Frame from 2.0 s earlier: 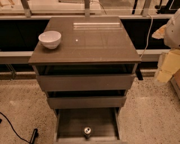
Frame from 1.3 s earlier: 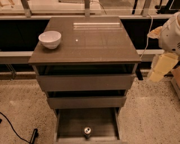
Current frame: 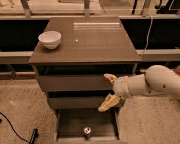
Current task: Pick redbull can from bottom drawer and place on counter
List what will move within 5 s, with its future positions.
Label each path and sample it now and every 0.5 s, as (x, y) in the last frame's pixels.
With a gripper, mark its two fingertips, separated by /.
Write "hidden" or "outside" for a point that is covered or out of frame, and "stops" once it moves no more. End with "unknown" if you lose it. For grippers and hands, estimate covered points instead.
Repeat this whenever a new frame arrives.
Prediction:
robot gripper: (104, 75)/(99, 110) (102, 81)/(97, 115) (102, 89)/(95, 121) (99, 95)/(94, 126) (98, 98)/(93, 127) (99, 100)/(94, 128) (99, 102)/(95, 130) (95, 106)/(92, 134) (91, 111)/(89, 138) (90, 113)/(89, 137) (90, 117)/(88, 132)

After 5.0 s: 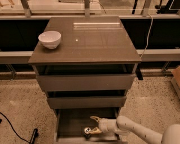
Red Bull can: (87, 132) (87, 132) (87, 132) (87, 132) (87, 132) (88, 128) (90, 124) (96, 125) (101, 125) (105, 120) (108, 115)
robot gripper: (90, 117)/(88, 132) (91, 118)/(89, 134) (89, 120)/(87, 136) (87, 123)/(86, 135) (85, 125)/(85, 134) (85, 123)/(86, 132) (88, 119)/(89, 129) (93, 119)/(94, 130) (98, 118)/(99, 130) (101, 113)/(103, 125) (104, 107)/(108, 119)

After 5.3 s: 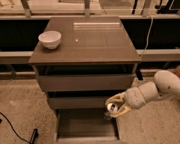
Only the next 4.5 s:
Red Bull can: (111, 111) (114, 96) (112, 80) (107, 64) (99, 48) (96, 40) (96, 38) (98, 40) (99, 42) (97, 43)
robot gripper: (106, 104)/(110, 116) (109, 88)/(115, 100) (107, 69)/(113, 82) (101, 51)/(106, 63) (93, 35)/(96, 45) (91, 26)/(93, 36) (91, 24)/(93, 34) (93, 27)/(94, 35) (95, 29)/(95, 37) (94, 30)/(94, 38)

